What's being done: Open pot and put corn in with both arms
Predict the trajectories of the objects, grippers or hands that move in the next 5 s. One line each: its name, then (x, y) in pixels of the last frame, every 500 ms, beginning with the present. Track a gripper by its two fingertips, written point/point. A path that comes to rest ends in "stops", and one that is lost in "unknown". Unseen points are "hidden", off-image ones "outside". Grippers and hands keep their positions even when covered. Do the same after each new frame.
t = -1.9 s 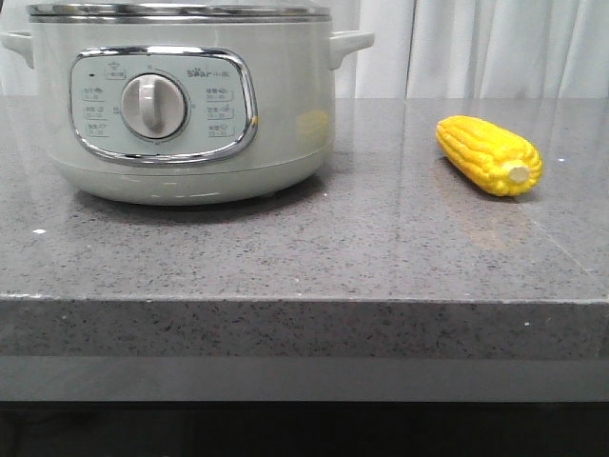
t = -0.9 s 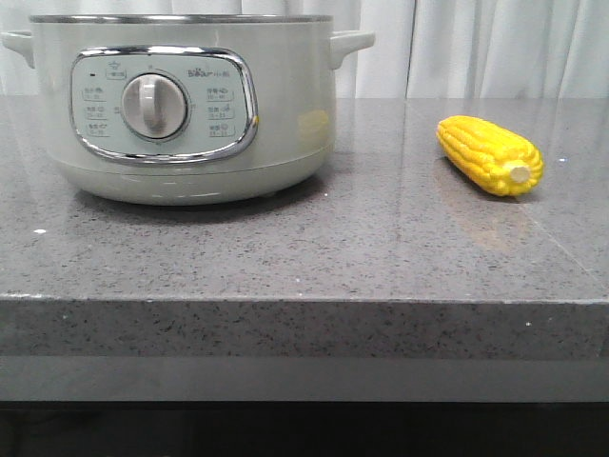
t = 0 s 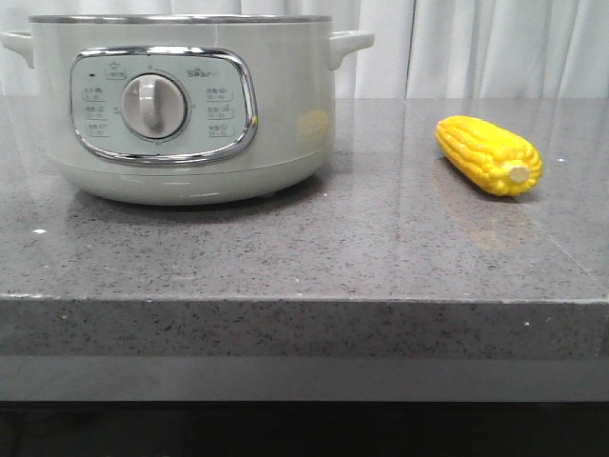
yellow corn cob: (488, 156) (491, 156) (493, 156) (493, 78) (357, 12) (238, 24) hidden hidden hidden hidden hidden
robot's right gripper: outside (491, 97)/(552, 103) (465, 131)/(521, 138) (479, 112)/(515, 117) outside (227, 17)/(263, 23) (220, 16)/(268, 25) outside outside outside outside

